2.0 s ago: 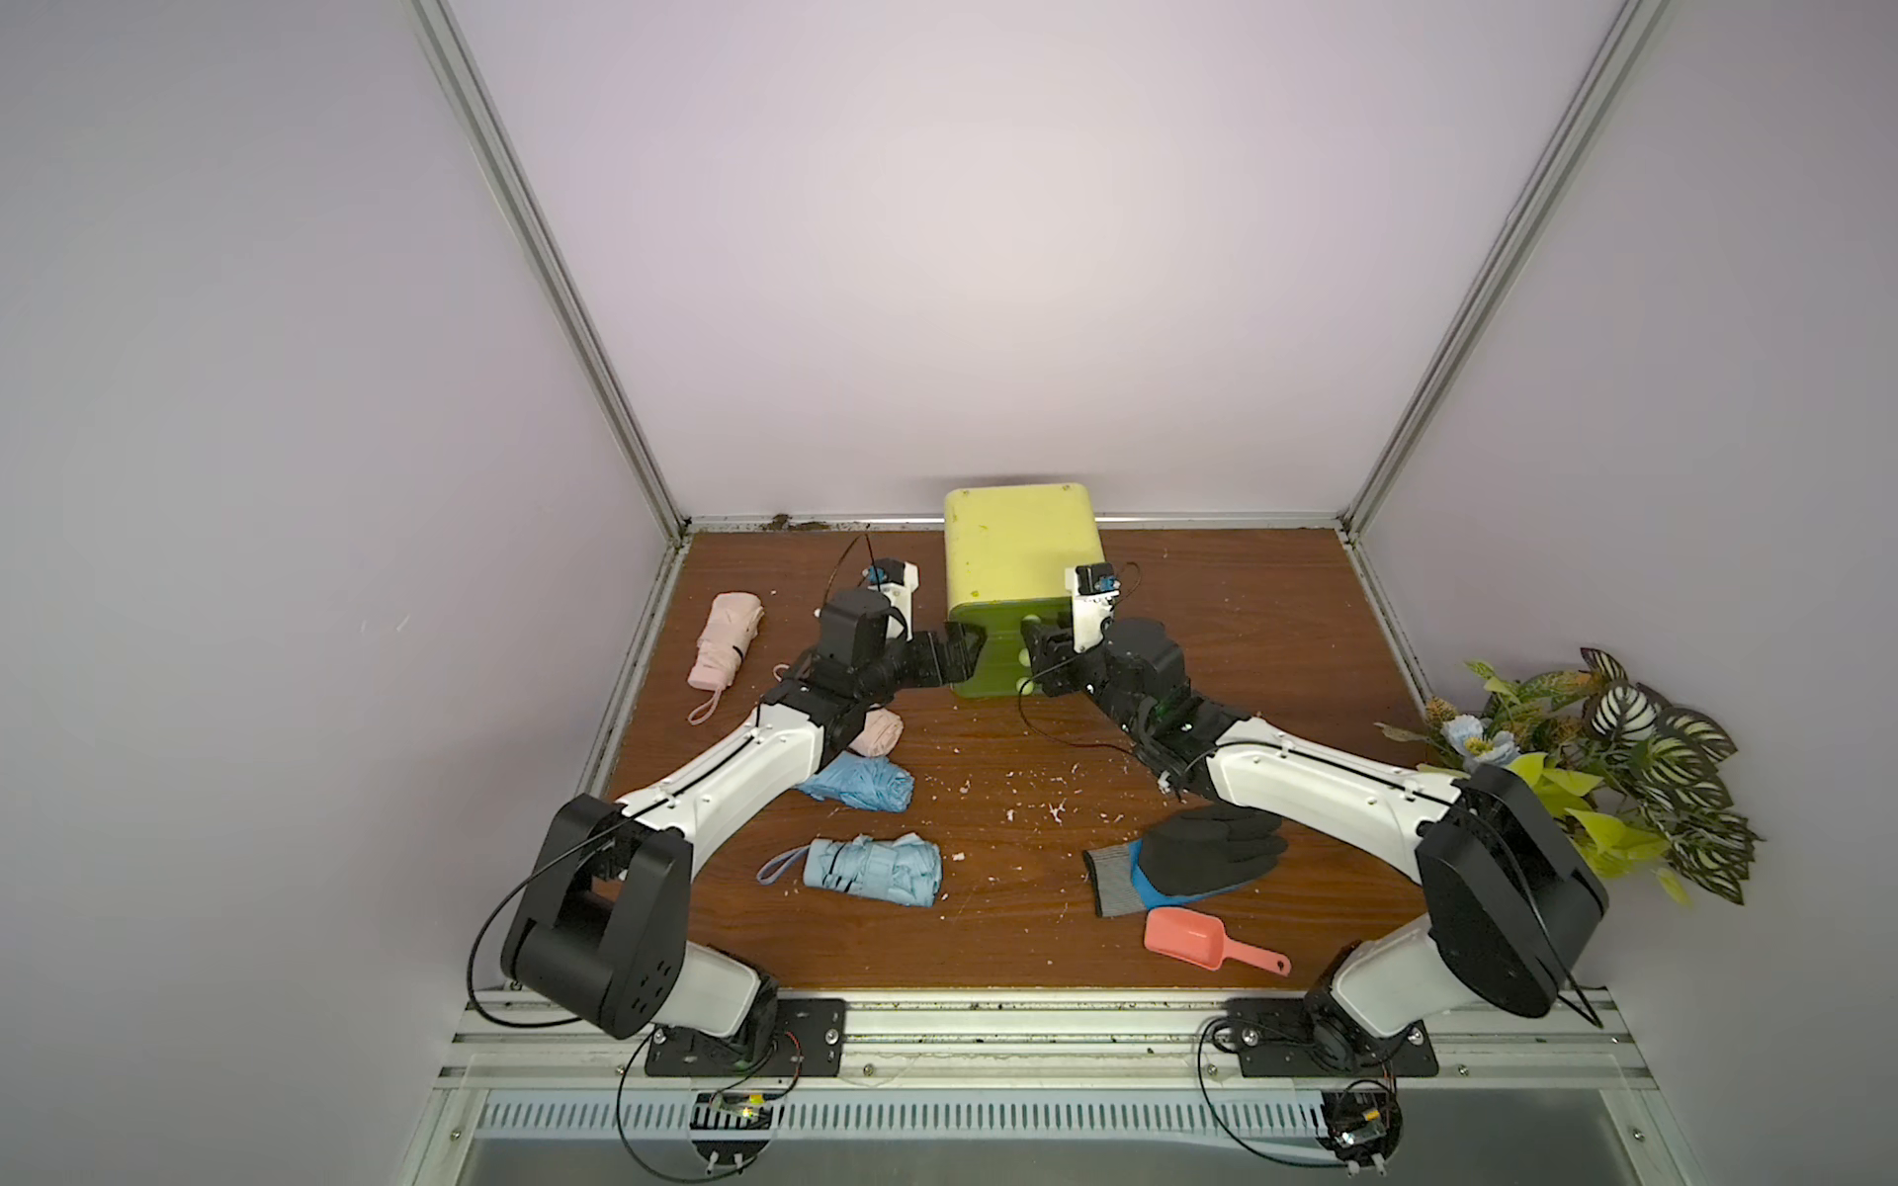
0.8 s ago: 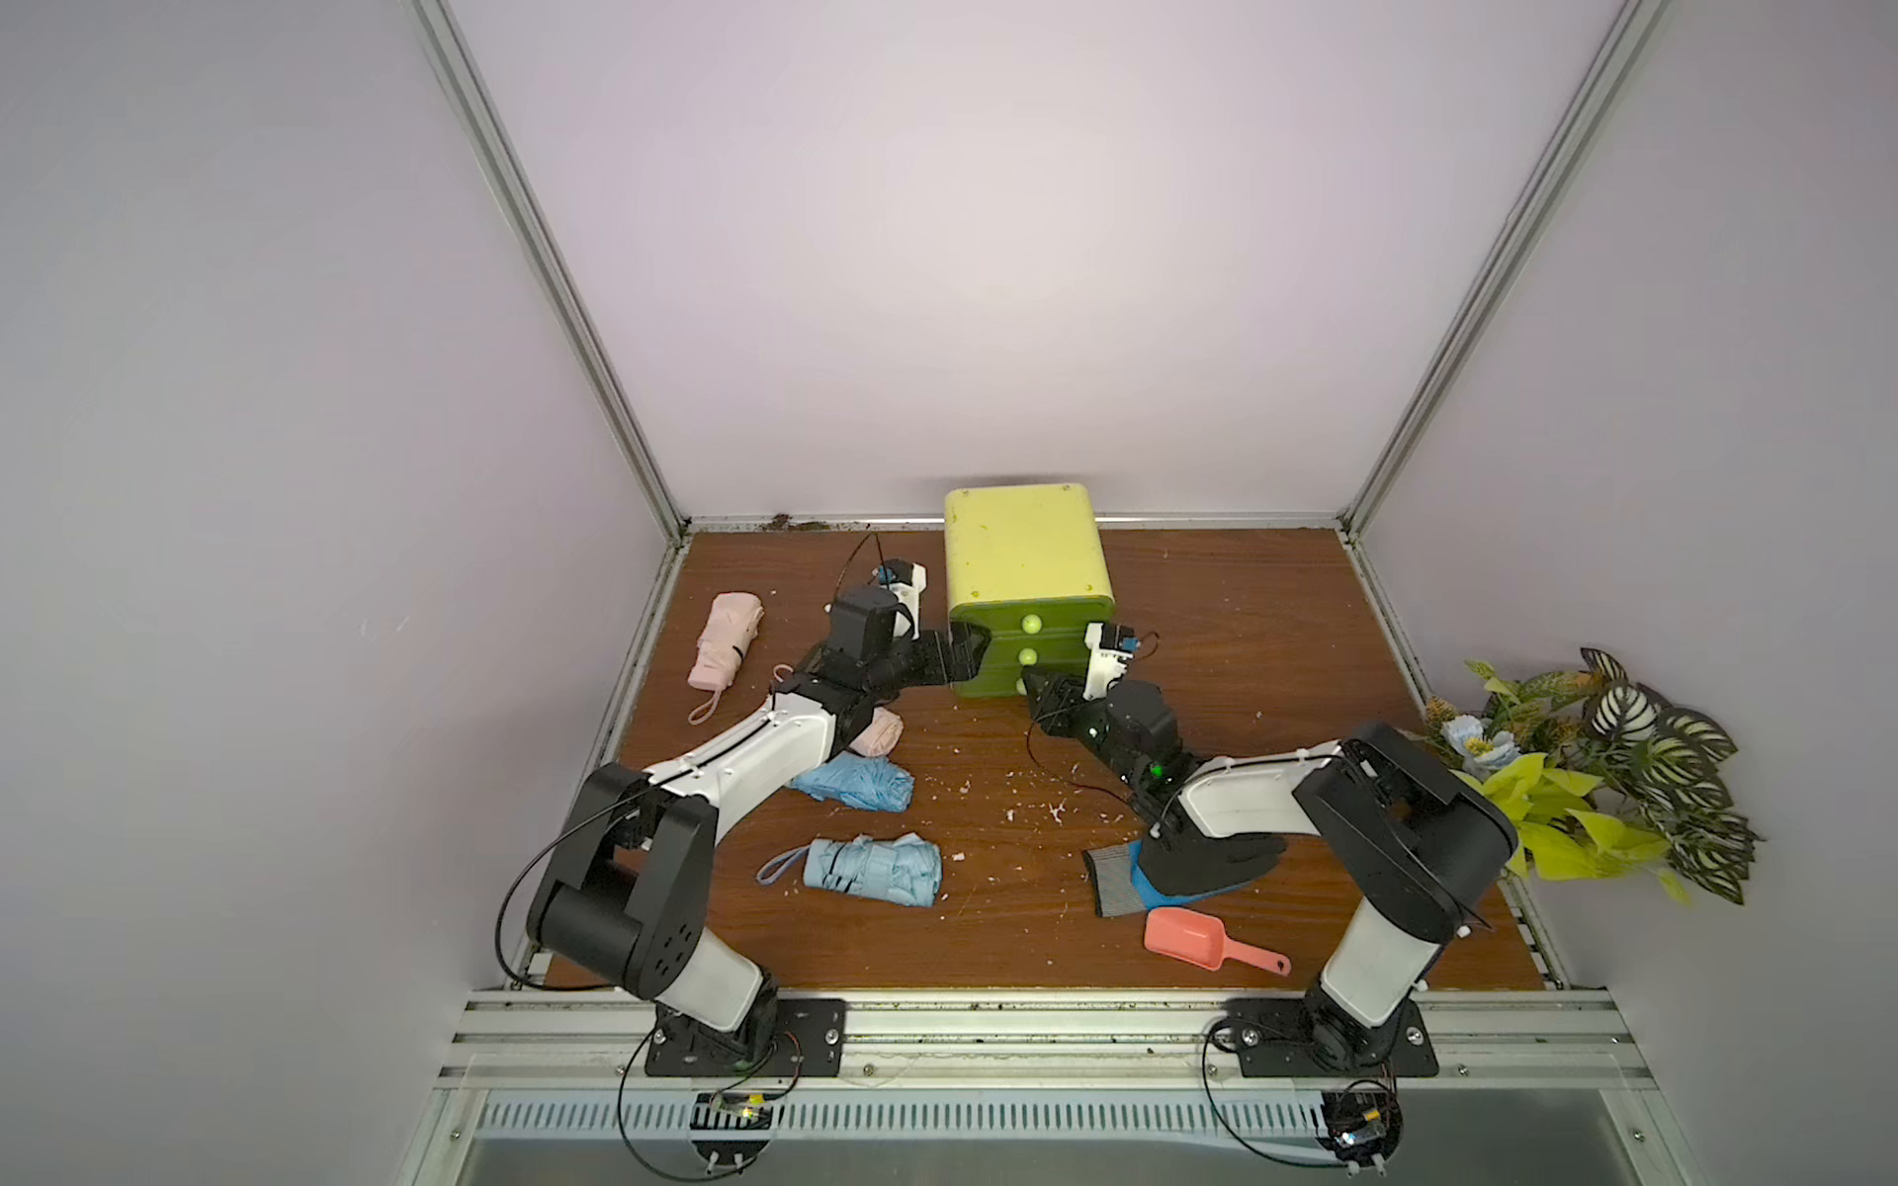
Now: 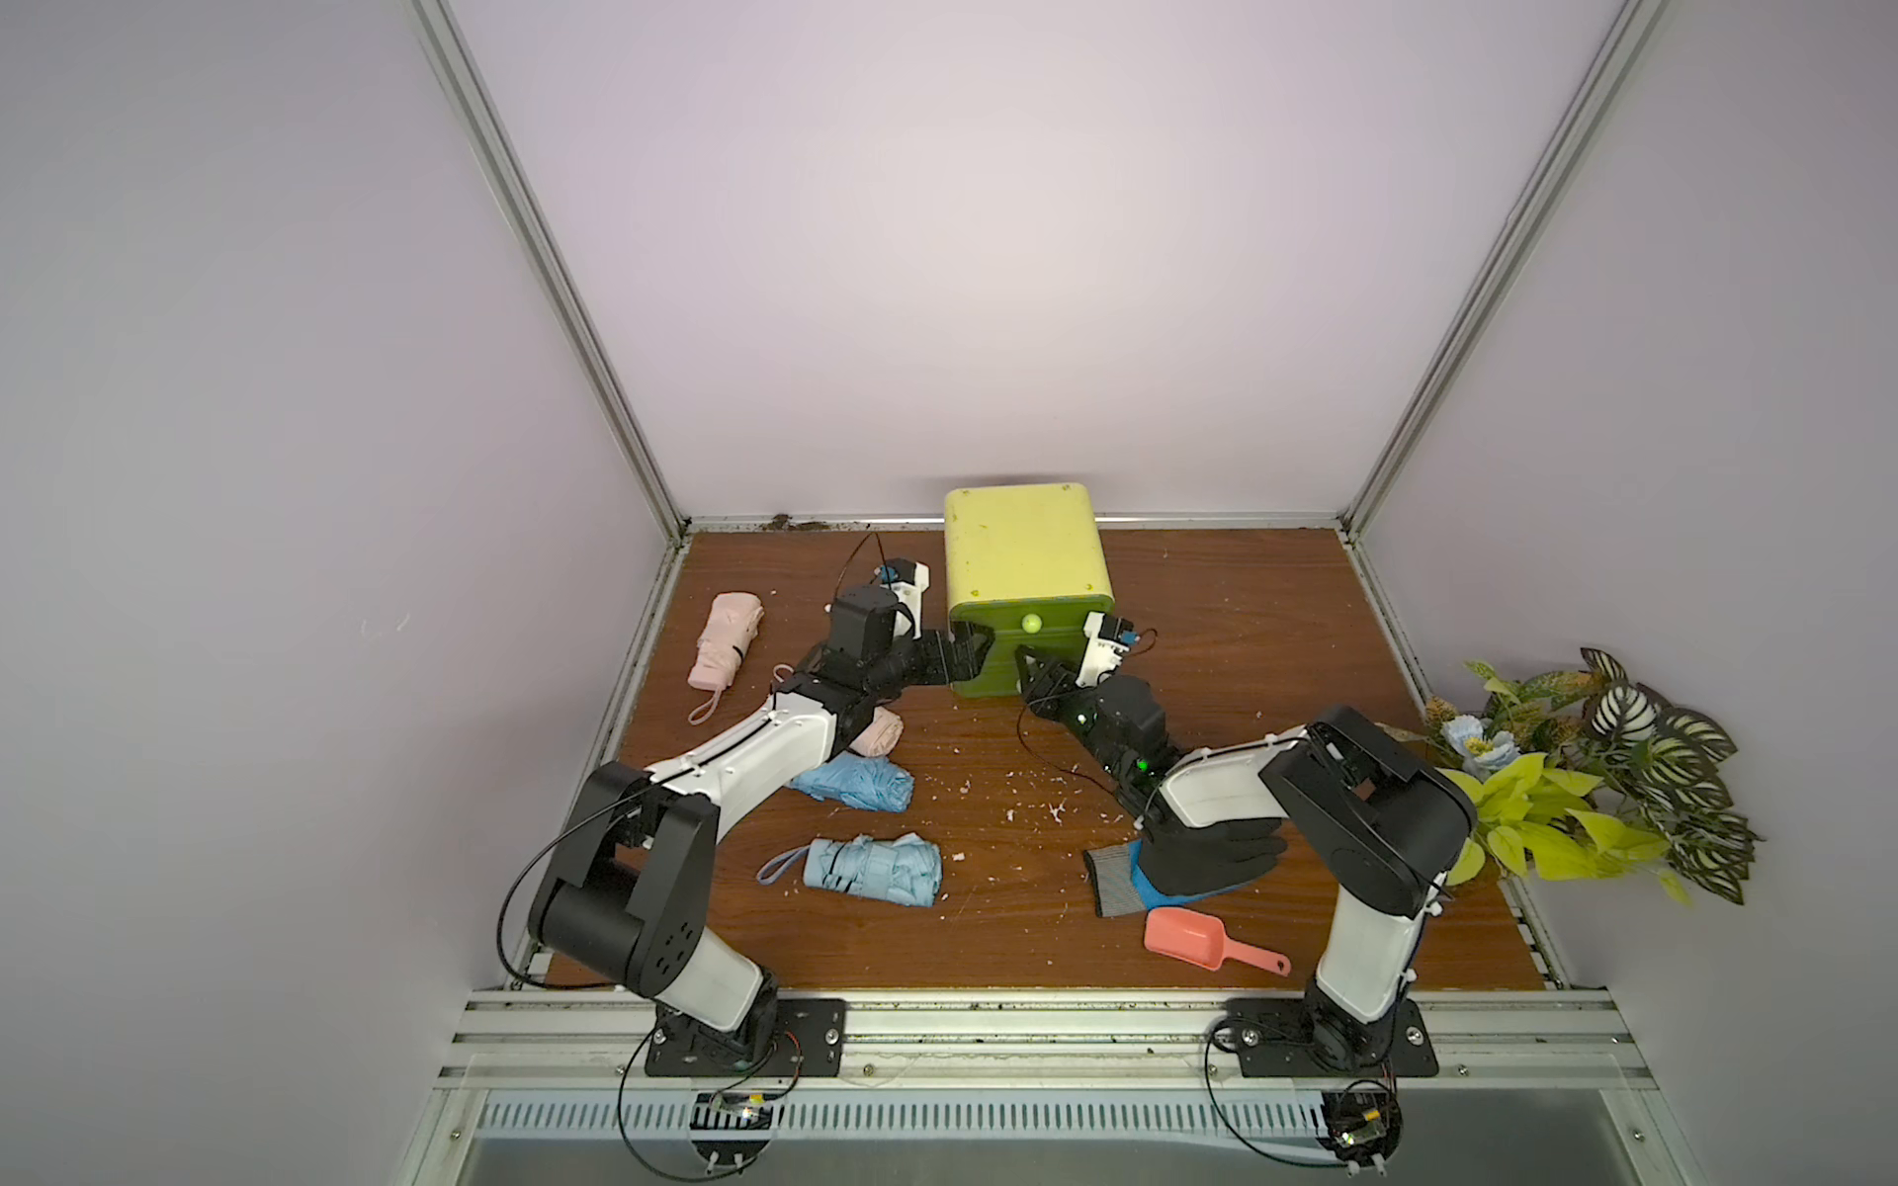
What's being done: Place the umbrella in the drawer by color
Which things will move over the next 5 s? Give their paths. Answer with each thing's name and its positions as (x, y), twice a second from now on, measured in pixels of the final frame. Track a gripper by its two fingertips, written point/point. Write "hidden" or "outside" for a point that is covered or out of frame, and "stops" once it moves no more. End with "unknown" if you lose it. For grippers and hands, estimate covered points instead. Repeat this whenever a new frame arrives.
blue folded umbrella with dark strap: (854, 780) (854, 780) (854, 780) (854, 780) (854, 780) (854, 780) (854, 780) (854, 780) (854, 761) (857, 765) (827, 679)
green middle drawer: (1026, 611) (1026, 611) (1032, 636) (1038, 671) (1040, 688) stops
robot's left gripper: (939, 640)/(992, 633) (939, 640)/(993, 634) (941, 631)/(994, 626) (944, 633)/(997, 629) (944, 633)/(997, 629) (950, 638)/(1003, 633) (878, 697)/(940, 679) (812, 808)/(858, 755) (835, 775)/(852, 732) (843, 762)/(851, 742) (818, 668)/(828, 668)
robot's right gripper: (1022, 647)/(1041, 653) (1026, 649)/(1036, 653) (1040, 679)/(1049, 682) (1044, 718)/(1054, 720) (1044, 741)/(1056, 742) (1034, 758)/(1059, 756) (1048, 748)/(1086, 723) (1081, 777)/(1121, 747) (1080, 774)/(1120, 744) (1084, 771)/(1124, 742) (1031, 765)/(1071, 712)

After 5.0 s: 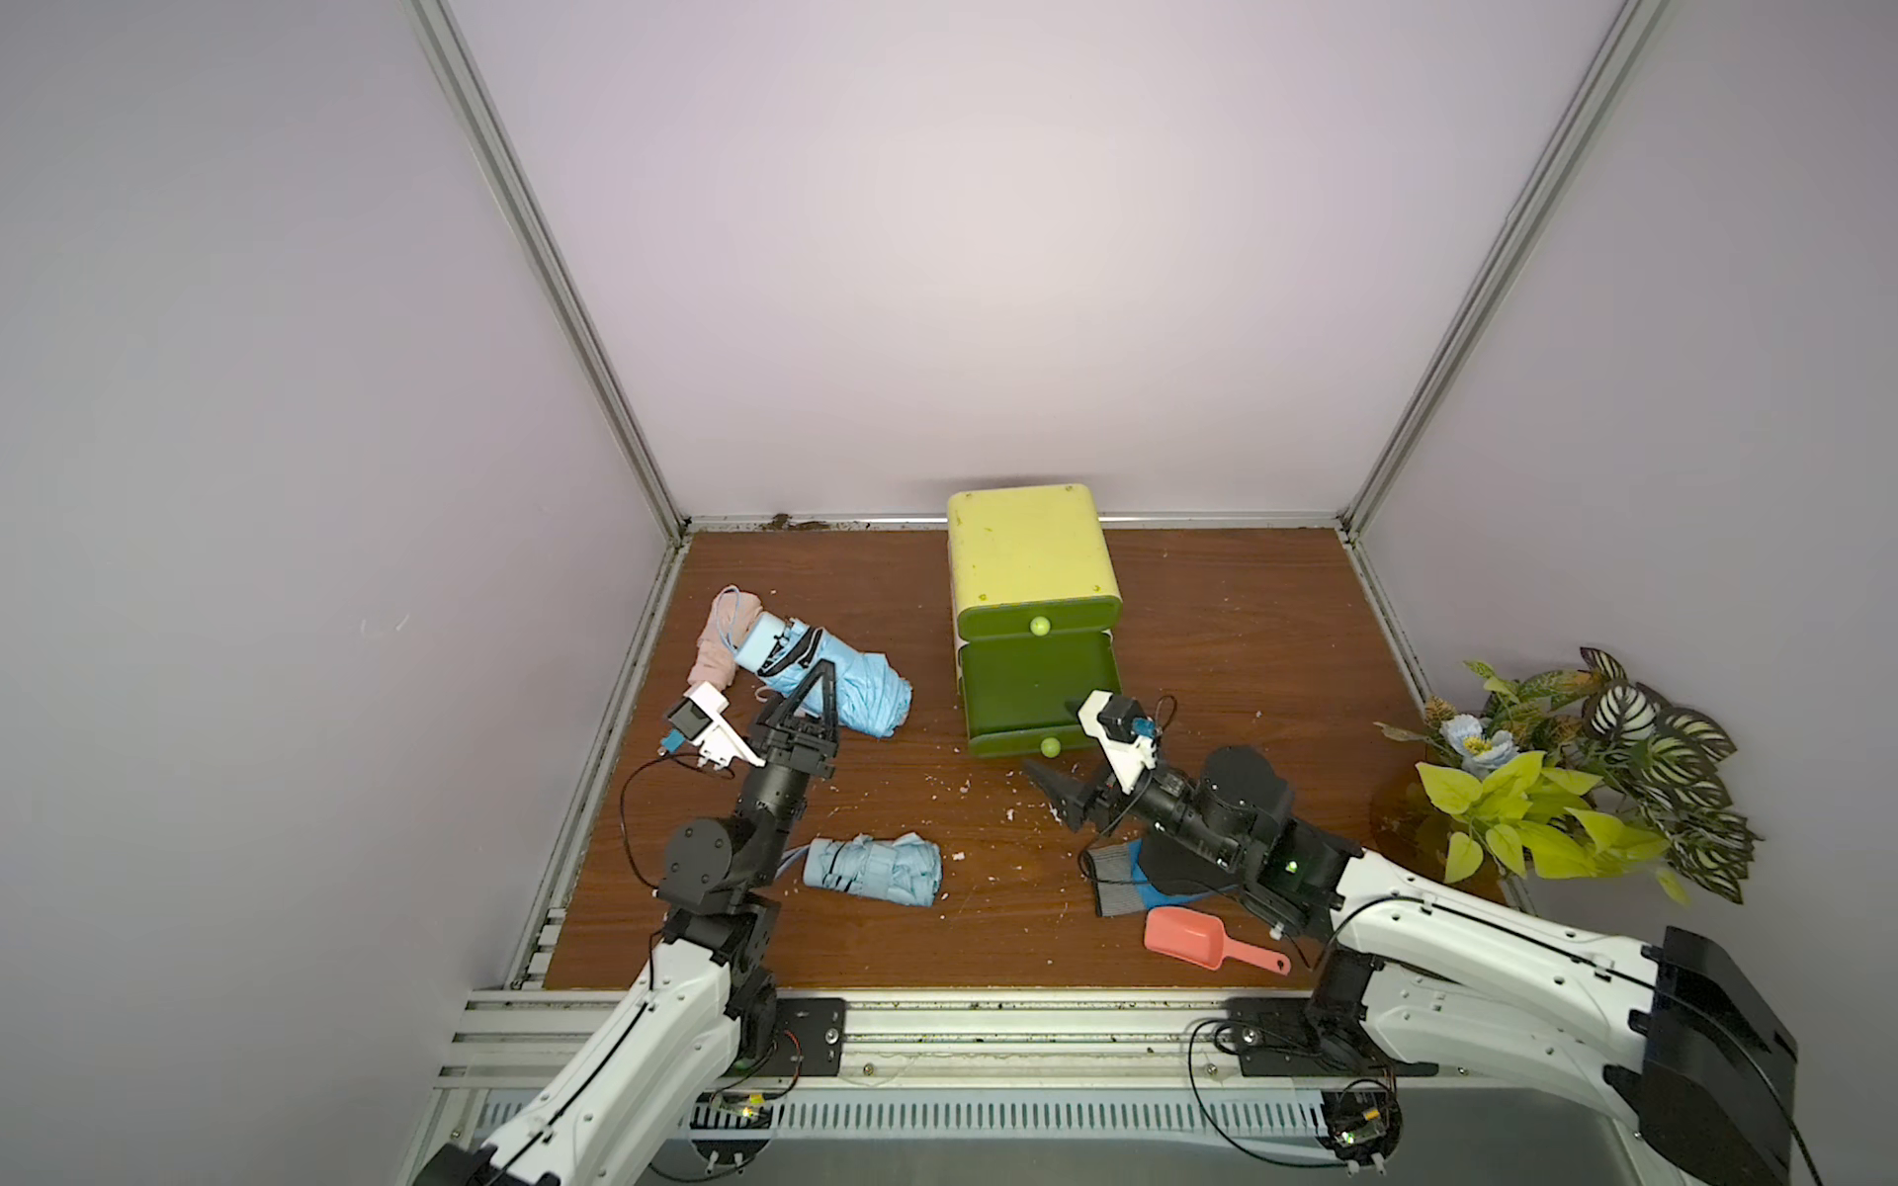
blue folded umbrella with dark strap: (824, 673) (910, 706) (911, 706) (924, 707) (1076, 643) (1100, 682) (1053, 697) stops
robot's left gripper: (821, 665)/(831, 666) (914, 689)/(920, 702) (917, 690)/(924, 705) (884, 666)/(908, 717) (750, 635)/(823, 623) (755, 670)/(835, 661) (762, 675)/(842, 666) (782, 693)/(861, 681) (811, 808)/(880, 771) (827, 913)/(874, 848) (861, 869)/(884, 824)
robot's right gripper: (1025, 762)/(1066, 706) (949, 728)/(983, 661) (938, 729)/(947, 701) (961, 717)/(963, 714) (1104, 653)/(1105, 651) (1111, 675)/(1111, 673) (1043, 697)/(1040, 669) (1041, 675)/(1056, 621) (1065, 762)/(1116, 707) (1071, 763)/(1125, 711) (1081, 757)/(1138, 708)

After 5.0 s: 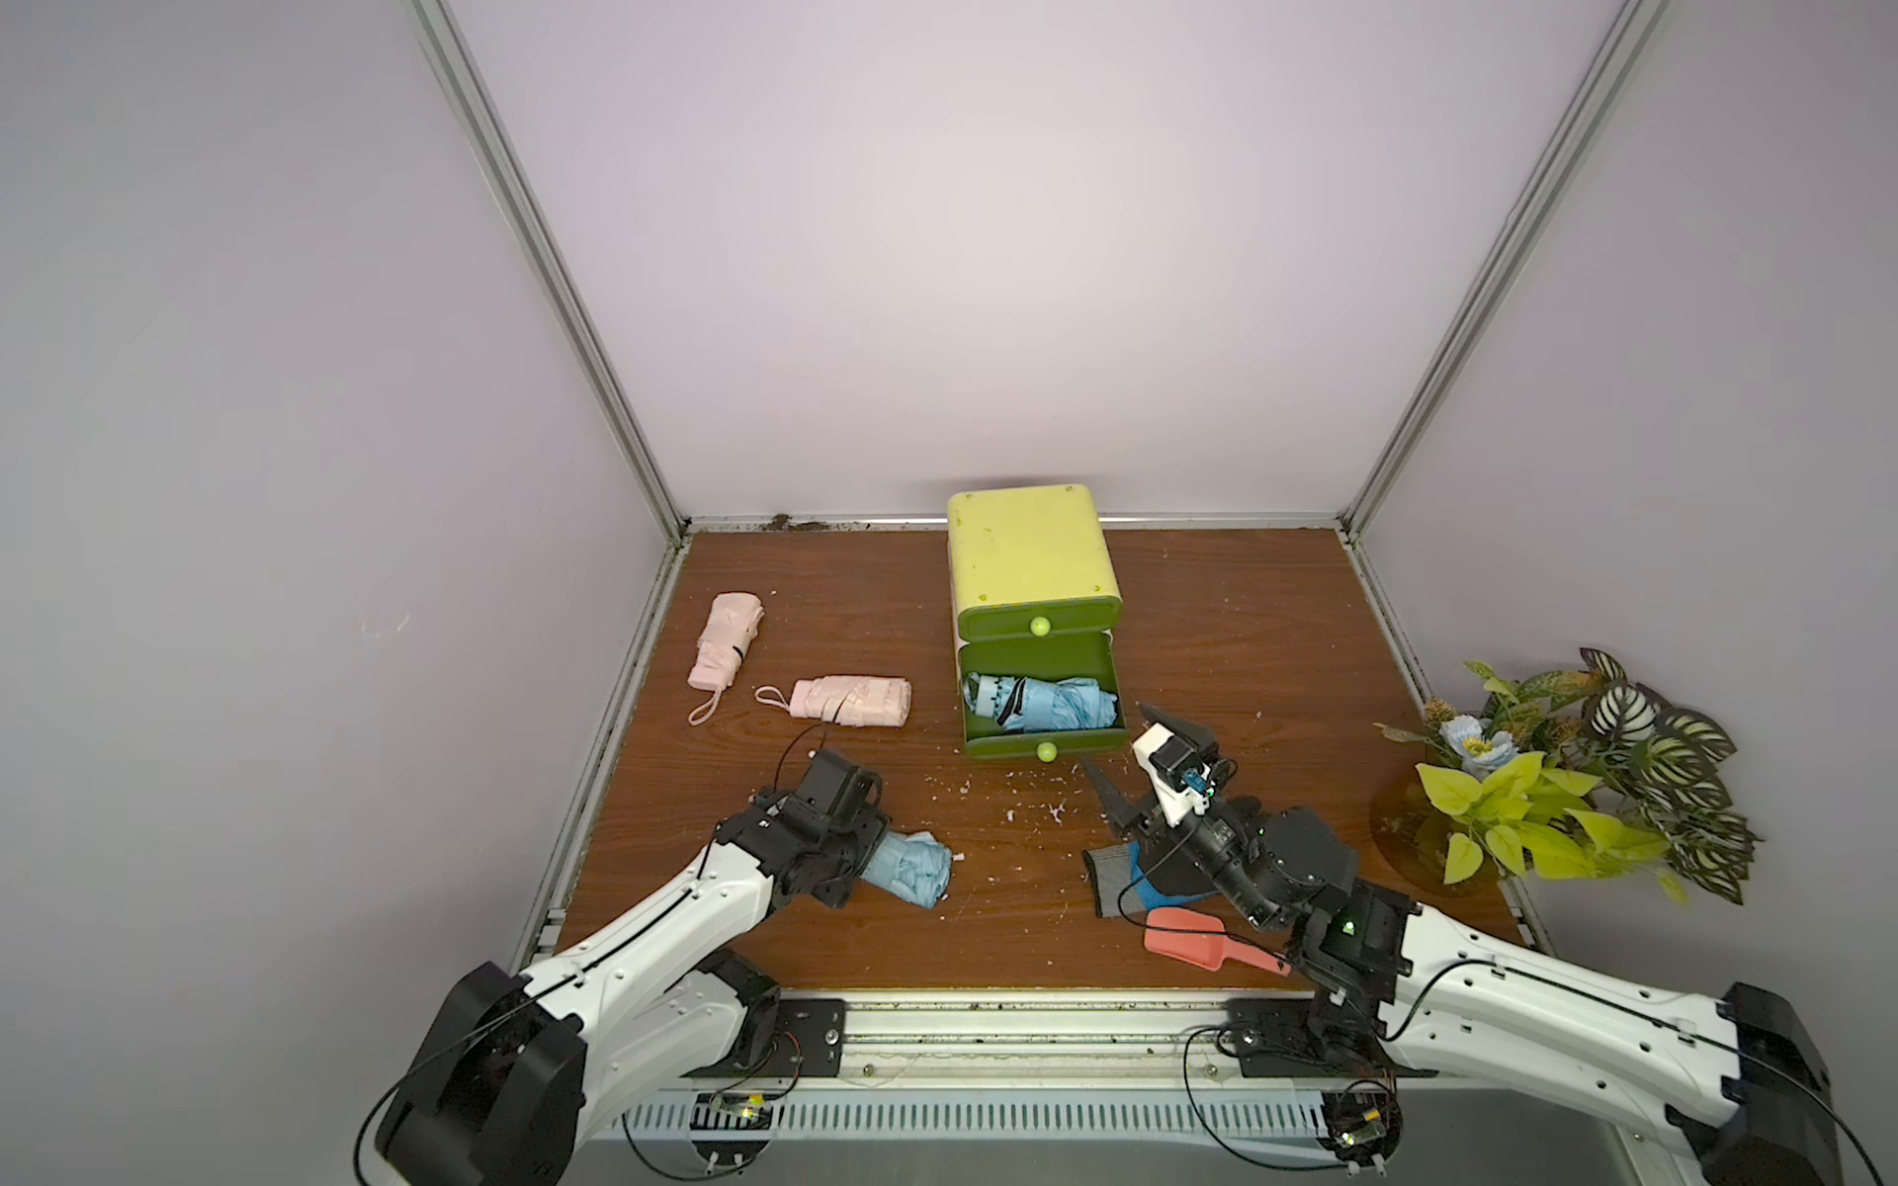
light blue folded umbrella: (887, 860) (890, 817) (912, 727) (943, 709) (940, 718) (1023, 694) (1063, 722) (1065, 727) (1055, 709) stops
robot's left gripper: (858, 876)/(882, 828) (856, 816)/(867, 798) (884, 699)/(895, 695) (910, 686)/(919, 699) (902, 685)/(915, 715) (771, 615)/(838, 616) (767, 680)/(846, 676) stops
robot's right gripper: (1082, 757)/(1139, 707) (1071, 760)/(1126, 711) (1023, 798)/(1067, 730) (961, 774)/(1002, 693) (955, 758)/(960, 744) (1053, 710)/(1062, 692) (1123, 737)/(1124, 717) (1110, 719)/(1108, 699) (1097, 674)/(1096, 655) (1061, 696)/(1059, 676) (1069, 712)/(1068, 692)

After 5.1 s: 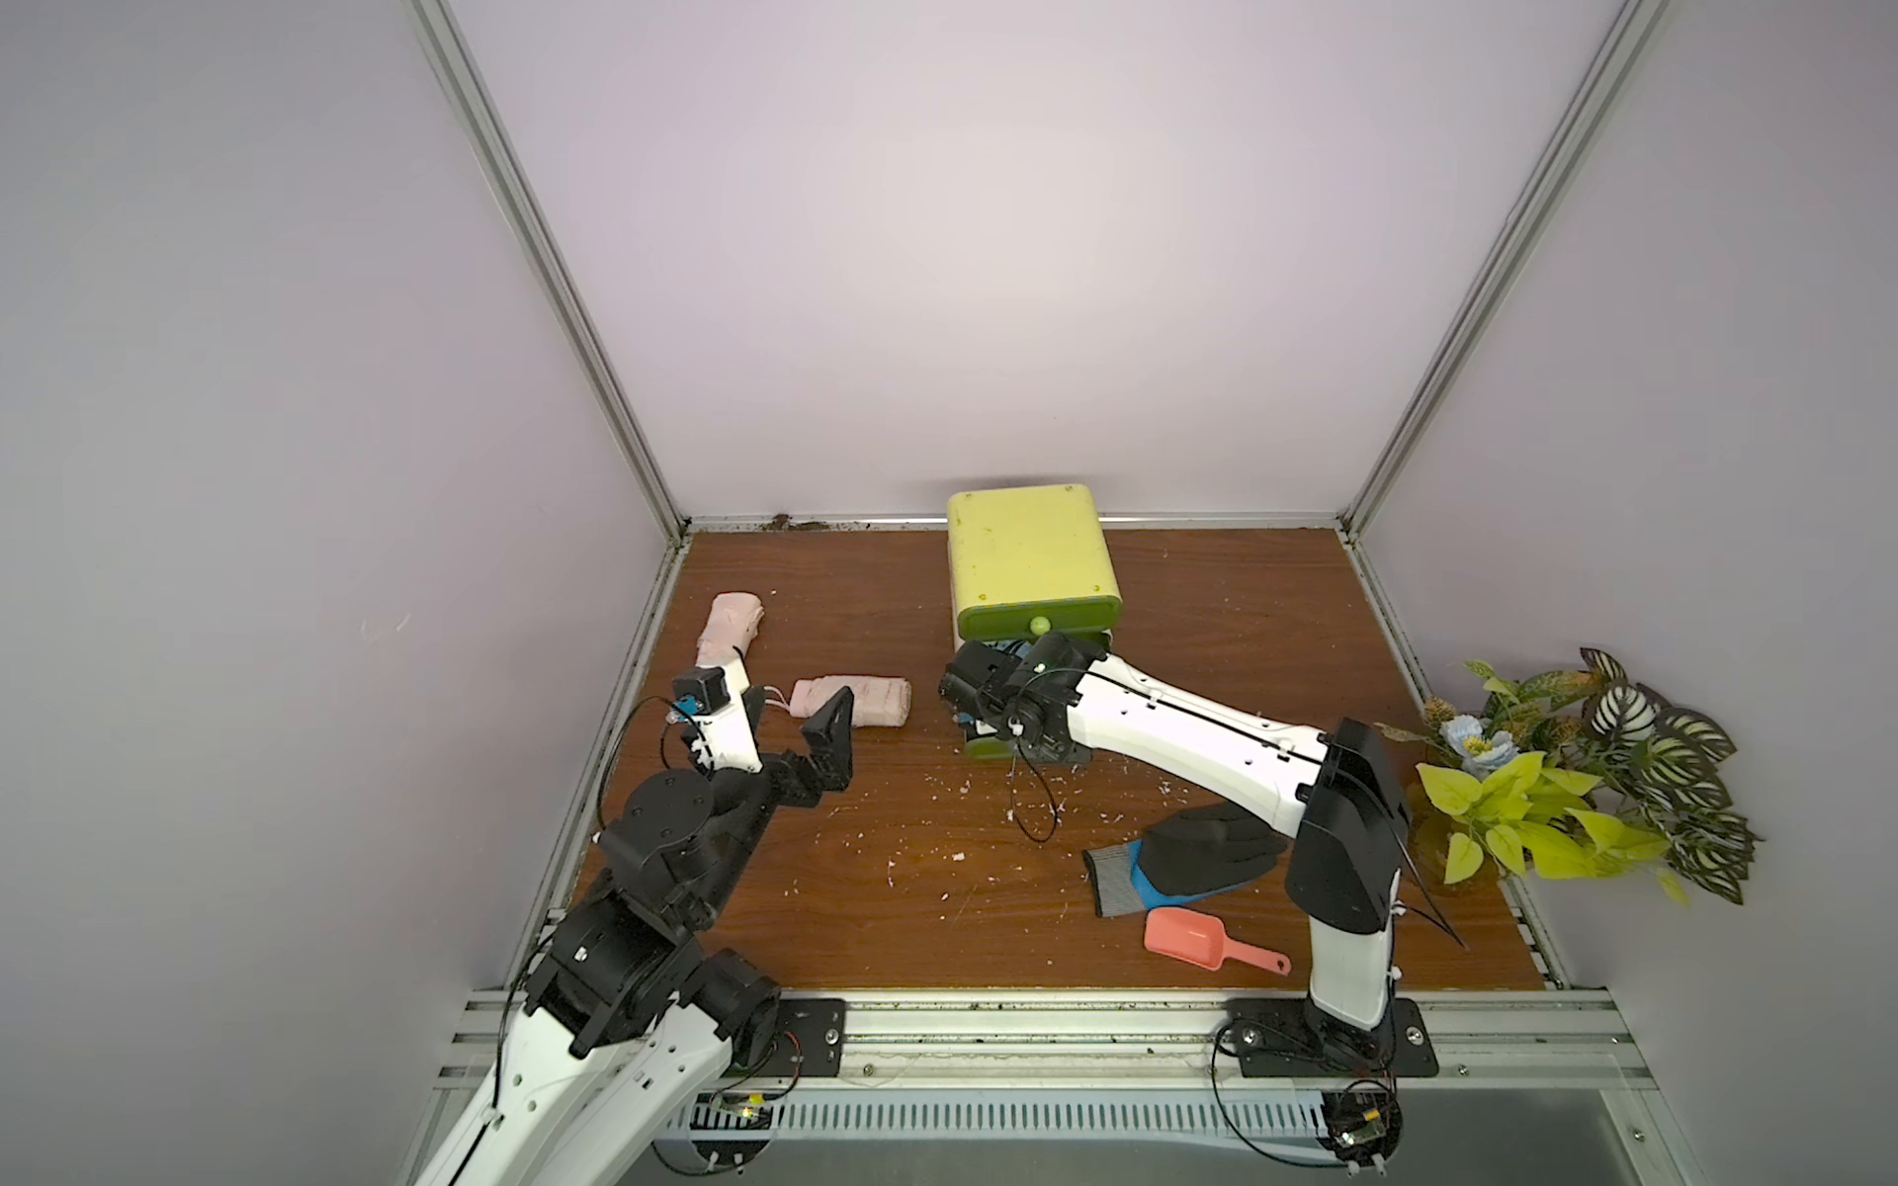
blue folded umbrella with dark strap: (1041, 667) hidden hidden (1050, 664) (1050, 664) (1050, 664) (1050, 664) (1049, 657) (1047, 629) hidden hidden
light blue folded umbrella: (1041, 706) (1041, 694) (1041, 694) (1038, 694) (1038, 694) (1038, 694) (1038, 693) (1037, 684) (1032, 655) hidden hidden
green middle drawer: (1041, 691) (1050, 691) (1050, 691) (1050, 691) (1050, 691) (1050, 691) (1050, 690) (1048, 680) (1041, 644) (1041, 615) (1046, 611)
robot's left gripper: (771, 690)/(849, 691) (769, 690)/(847, 689) (771, 690)/(849, 689) (778, 688)/(855, 684) (851, 656)/(916, 641) (902, 524)/(954, 503) (951, 483)/(997, 476) (970, 496)/(1009, 491) (972, 502)/(1011, 495) (971, 507)/(1008, 498) (977, 522)/(1011, 507)
robot's right gripper: (1078, 707)/(1077, 687) (1079, 683)/(1081, 663) (1056, 713)/(1064, 660) (1066, 682)/(1095, 640) (1085, 739)/(1119, 724) (1078, 749)/(1107, 744) (1061, 756)/(1089, 752) (1030, 743)/(1056, 737) (1026, 694)/(1054, 687) (1019, 660)/(1048, 651) (1024, 667)/(1059, 654)

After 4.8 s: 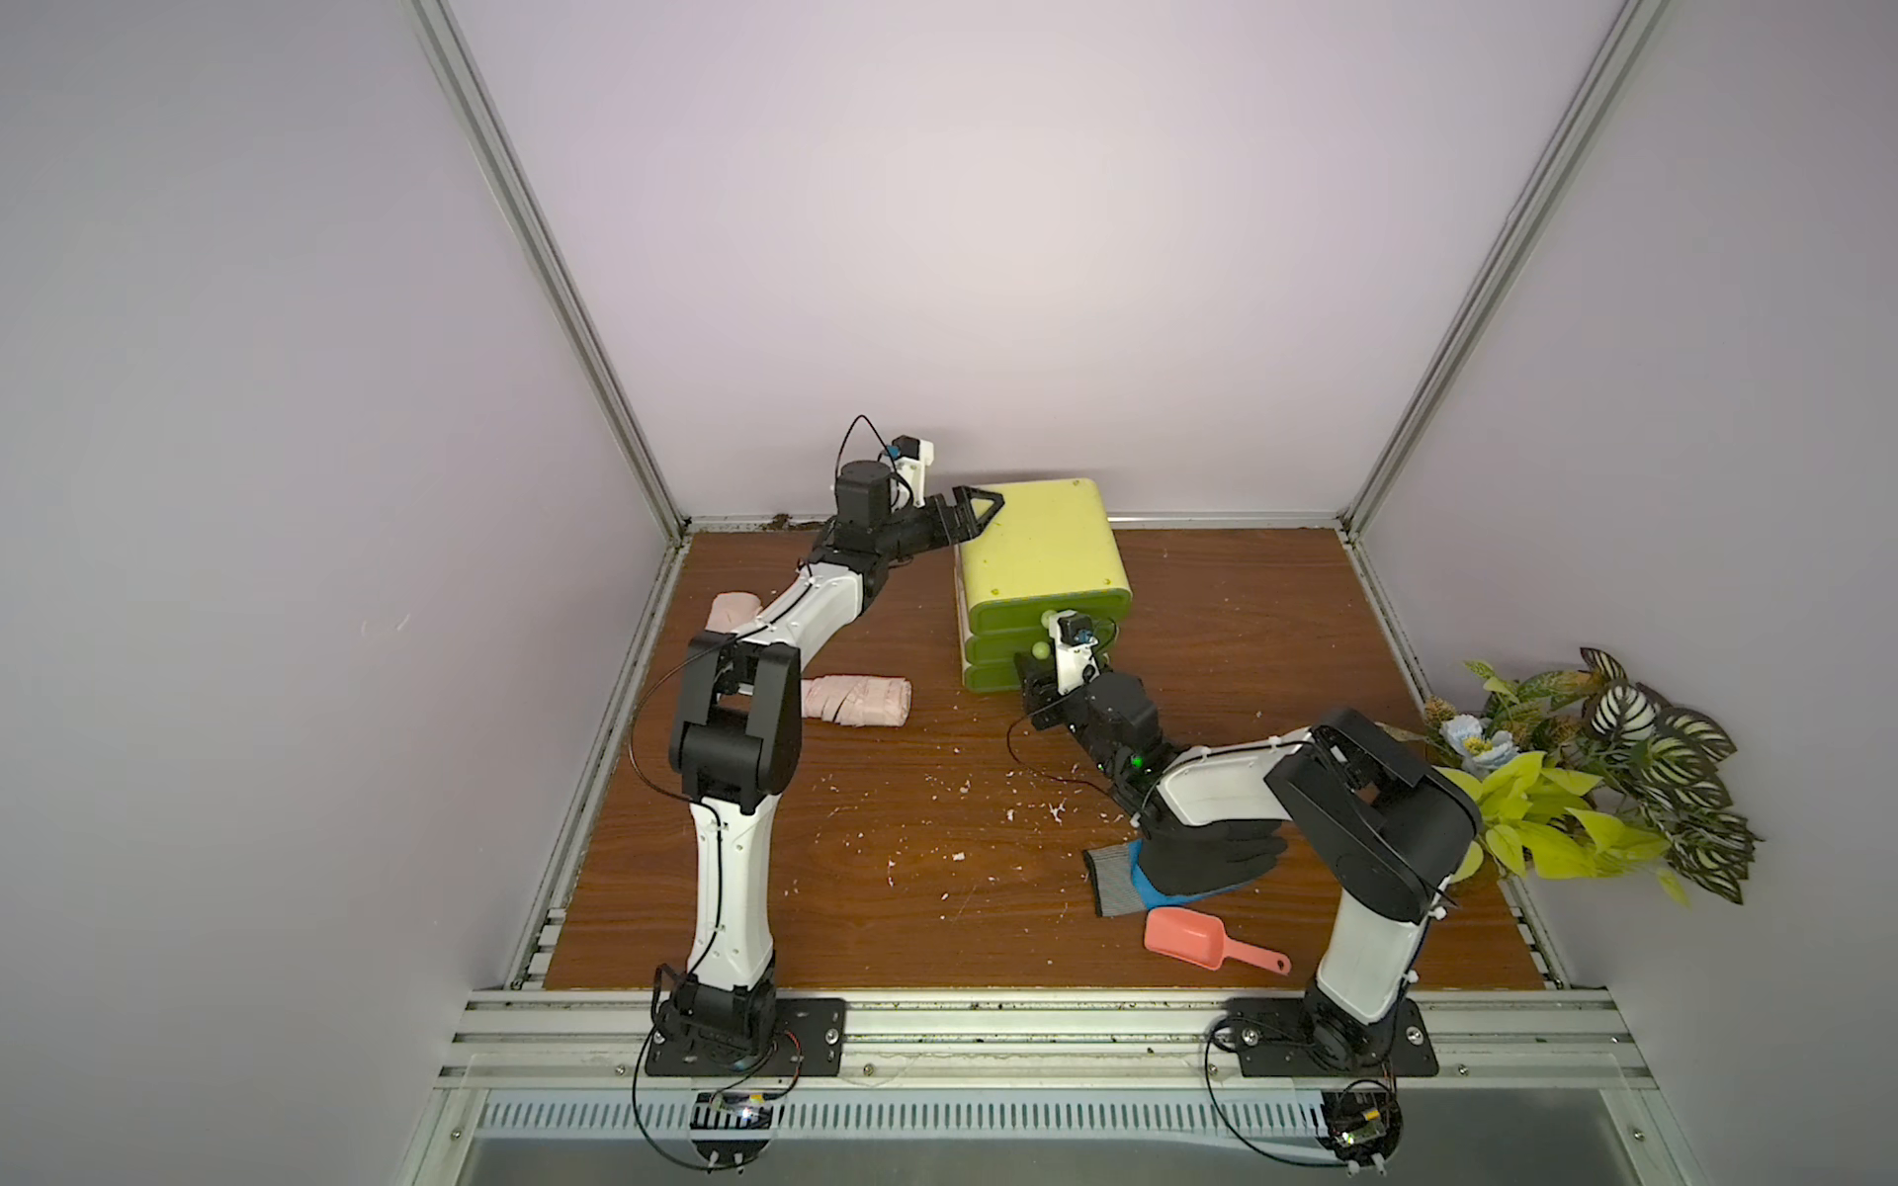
green bottom drawer: (1038, 635) (1050, 646) (1050, 646) (1050, 646) (1050, 646) (1050, 646) (1050, 646) (1052, 648) (1056, 671) (1061, 706) (1062, 725)
robot's left gripper: (968, 515)/(1004, 502) (978, 529)/(1012, 513) (927, 588)/(971, 577) (942, 649)/(988, 652) (953, 662)/(998, 665) stops
robot's right gripper: (1016, 655)/(1050, 644) (1053, 694)/(1086, 682) (1071, 736)/(1101, 731) (1046, 720)/(1068, 722) (1037, 690)/(1057, 696) (1041, 695)/(1058, 702) (1046, 684)/(1059, 692) (1049, 685)/(1057, 690) (1068, 713)/(1075, 719) (1071, 755)/(1079, 759) (1062, 780)/(1072, 784)

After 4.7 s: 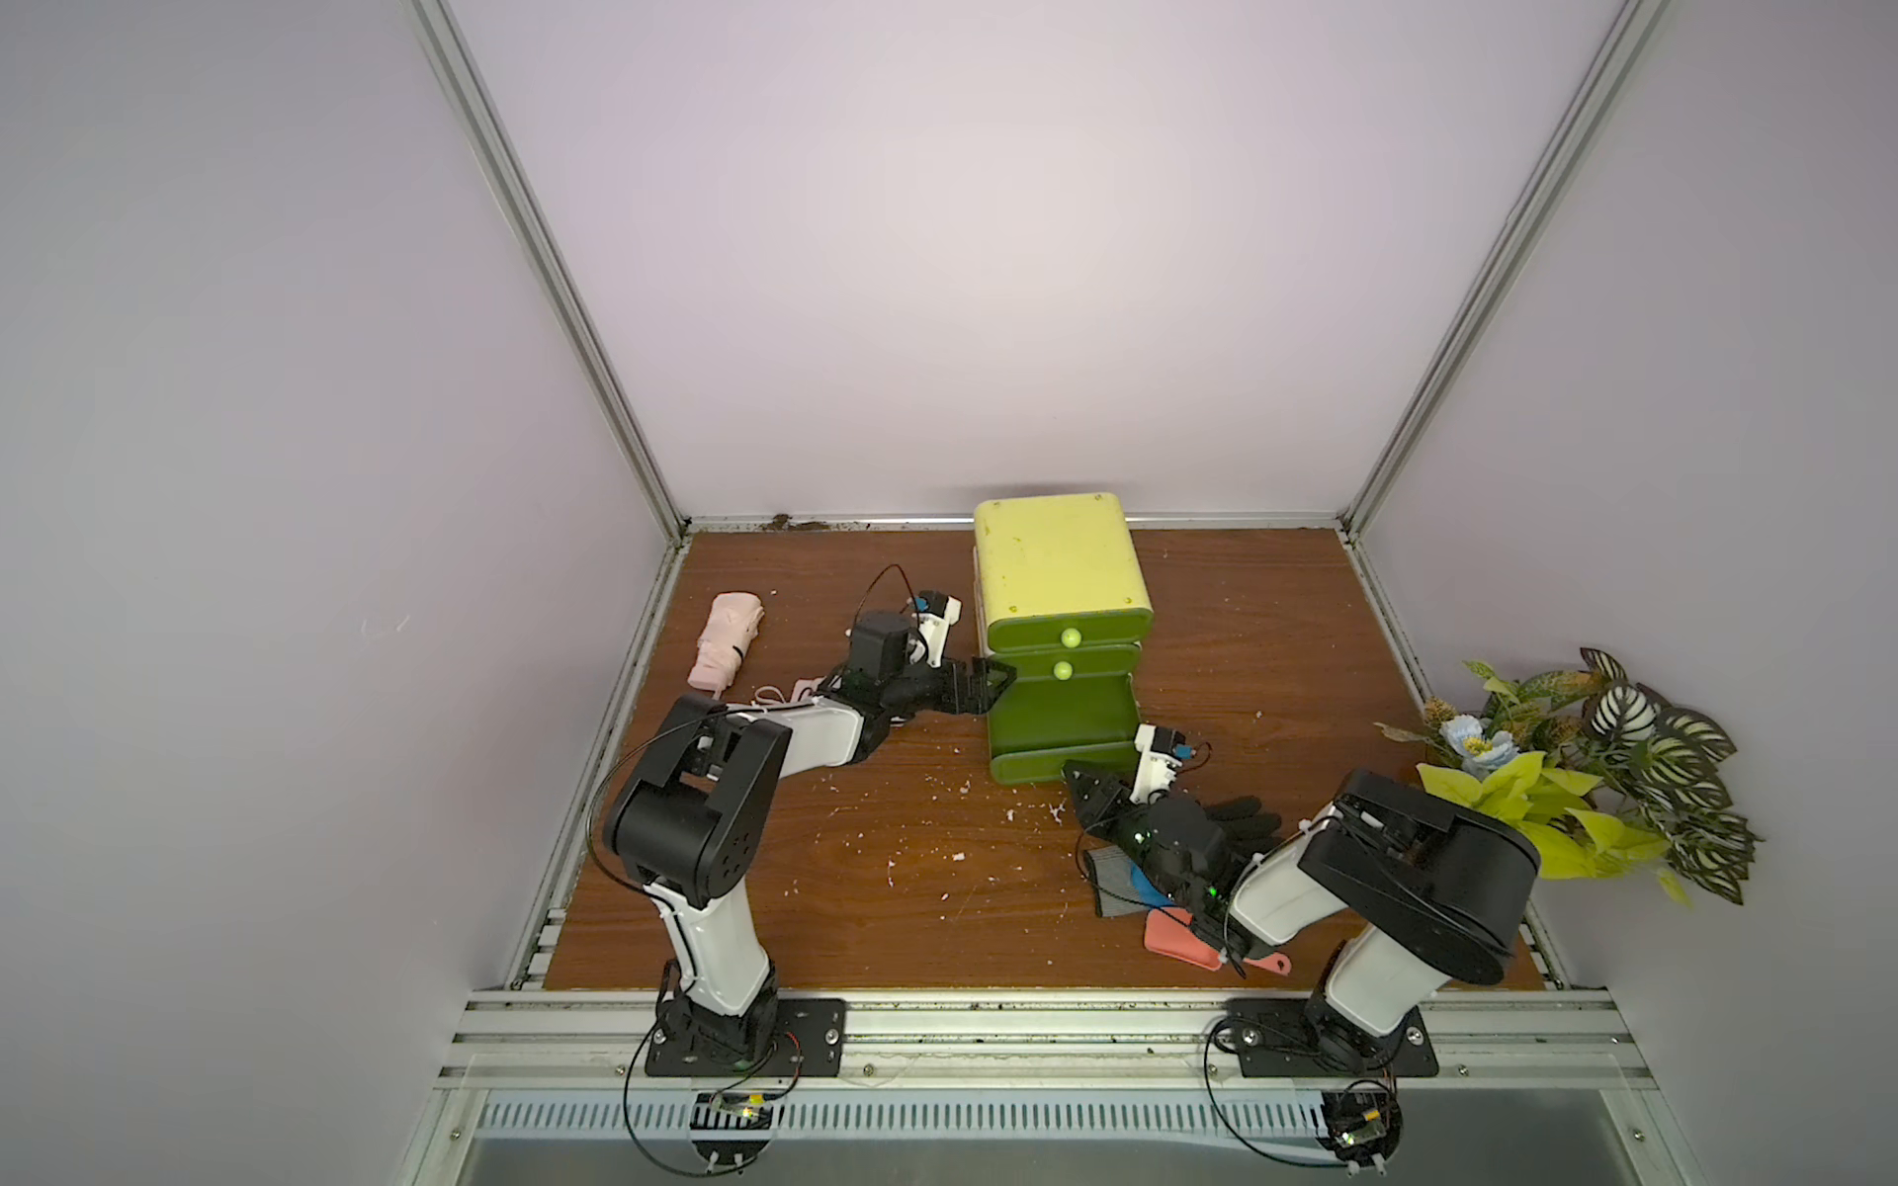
pink folded umbrella: (851, 700) (851, 700) (851, 700) (851, 700) (853, 699) (858, 697) (872, 693) (914, 684) (947, 685) (965, 700) (983, 715)
robot's left gripper: (965, 666)/(1009, 669) (962, 662)/(1008, 664) (938, 668)/(987, 661) (814, 714)/(852, 670) (819, 742)/(840, 694) (840, 708)/(843, 696) (851, 693)/(851, 693) (871, 636)/(871, 636) (911, 682)/(912, 682) (937, 696)/(937, 696) (946, 686)/(960, 705)
robot's right gripper: (1067, 766)/(1076, 770) (1062, 782)/(1072, 786) (1065, 786)/(1099, 783) (1119, 760)/(1184, 730) (1138, 771)/(1201, 743) (1148, 764)/(1213, 740) (1154, 762)/(1219, 740) (1113, 744)/(1180, 704) (1015, 723)/(1057, 672) (979, 743)/(1012, 691) (996, 725)/(998, 722)

